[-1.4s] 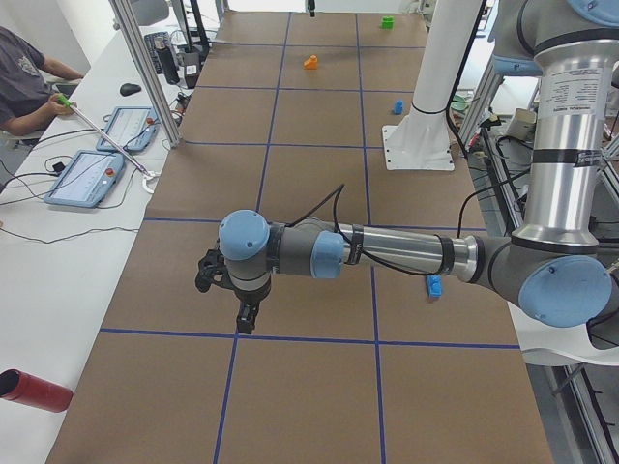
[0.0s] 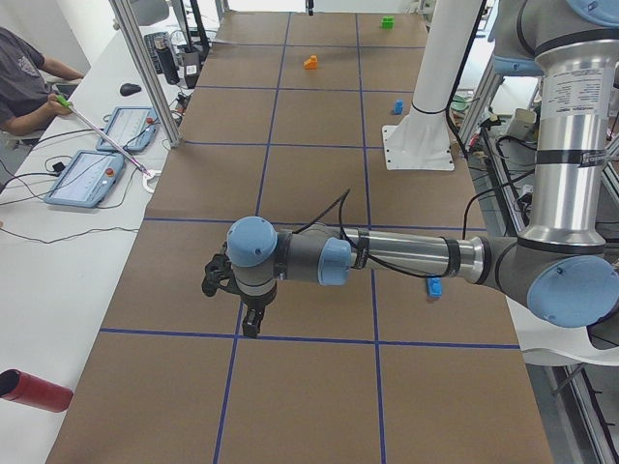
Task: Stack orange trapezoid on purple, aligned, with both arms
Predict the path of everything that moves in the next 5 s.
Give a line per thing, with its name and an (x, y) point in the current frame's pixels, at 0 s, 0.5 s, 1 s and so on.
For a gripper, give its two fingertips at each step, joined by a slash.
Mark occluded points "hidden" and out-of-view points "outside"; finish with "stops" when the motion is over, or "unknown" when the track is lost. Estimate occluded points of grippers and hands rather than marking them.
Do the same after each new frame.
purple trapezoid block: hidden hidden hidden (292, 257) (292, 257) (292, 257) (292, 257) (292, 246) (291, 210) (291, 172) (296, 157)
robot's left gripper: (255, 329)/(266, 294) (257, 332)/(268, 297) (264, 314)/(268, 282) (283, 277)/(281, 251) (299, 260)/(294, 236) (303, 262)/(300, 239) (304, 265)/(300, 245) (303, 263)/(300, 249) (297, 246)/(296, 238) (300, 177)/(300, 171) (303, 142)/(304, 137)

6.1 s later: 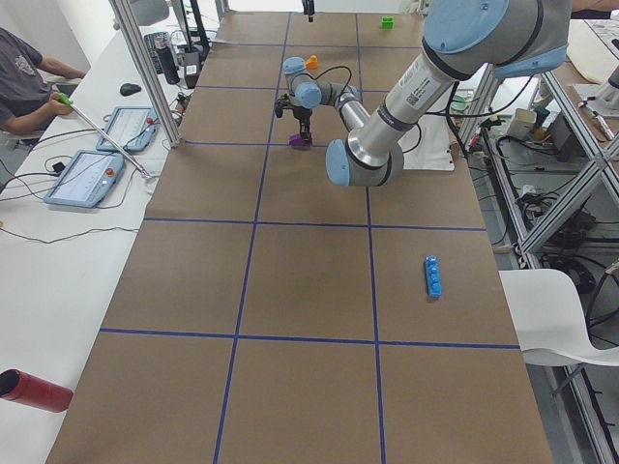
robot's left gripper: (308, 143)/(309, 138) (309, 143)/(310, 138) (309, 144)/(310, 139) (309, 145)/(310, 138) (302, 142)/(304, 129) (288, 134)/(289, 120) (286, 134)/(287, 120) (286, 136)/(287, 121) (287, 136)/(287, 122) (286, 138)/(287, 123) (289, 159)/(292, 142)
robot's right gripper: (311, 22)/(306, 15) (311, 23)/(306, 16) (311, 23)/(306, 16) (311, 23)/(306, 16) (308, 29)/(304, 22) (305, 50)/(305, 42) (311, 61)/(311, 53) (314, 67)/(314, 58) (314, 67)/(314, 64) (304, 70)/(304, 67) (296, 91)/(297, 88)

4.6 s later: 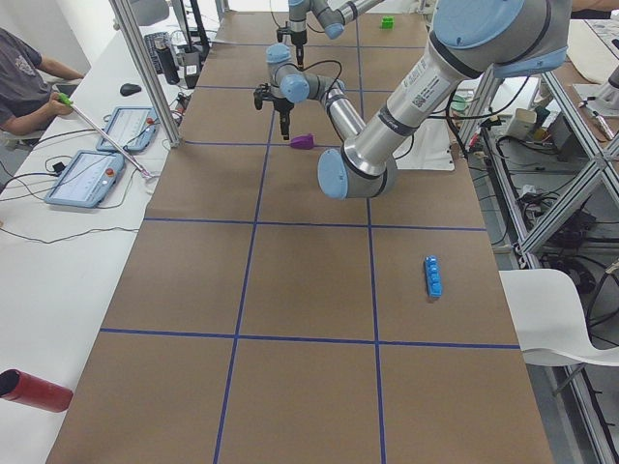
robot's left gripper: (287, 140)/(288, 124) (289, 164)/(293, 147) (286, 183)/(291, 166) stops
robot's right gripper: (301, 72)/(301, 69) (298, 97)/(298, 94) (307, 123)/(308, 118) (311, 130)/(311, 125) (310, 132)/(311, 127) (310, 134)/(310, 129) (310, 135)/(310, 130) (310, 136)/(310, 131) (310, 137)/(310, 132) (310, 138)/(310, 133) (309, 139)/(310, 127)

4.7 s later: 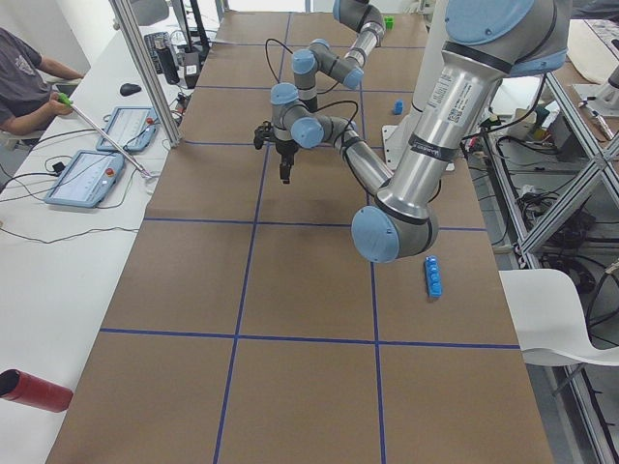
robot's left gripper: (287, 183)/(291, 165) (287, 182)/(292, 164) (277, 208)/(285, 189) (251, 267)/(265, 243) (233, 326)/(249, 295) (231, 328)/(246, 296) (235, 333)/(249, 301) (236, 337)/(250, 305) (235, 331)/(244, 298) stops
robot's right gripper: (310, 138)/(311, 132) (307, 131)/(307, 119) (300, 87)/(301, 77) (295, 43)/(294, 34) (296, 24)/(295, 16) (296, 19)/(296, 11) (296, 18)/(296, 9) (299, 20)/(298, 11) stops

